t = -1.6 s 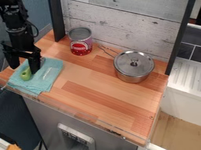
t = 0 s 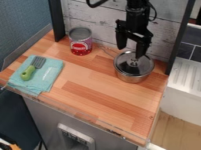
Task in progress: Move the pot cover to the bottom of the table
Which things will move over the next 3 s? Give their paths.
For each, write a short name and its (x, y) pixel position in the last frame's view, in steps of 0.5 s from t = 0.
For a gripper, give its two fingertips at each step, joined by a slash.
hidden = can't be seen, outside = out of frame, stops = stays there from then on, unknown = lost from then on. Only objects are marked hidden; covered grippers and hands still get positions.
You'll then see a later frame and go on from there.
steel pot lid: (134, 63) (134, 63) (134, 64) (130, 63) (90, 67) (72, 81) (62, 89)
black robot gripper: (121, 49)/(139, 58) (126, 55)/(138, 62) (130, 62)/(137, 65) (126, 61)/(133, 64) (86, 65)/(94, 68) (68, 79)/(76, 82) (57, 87)/(65, 90)

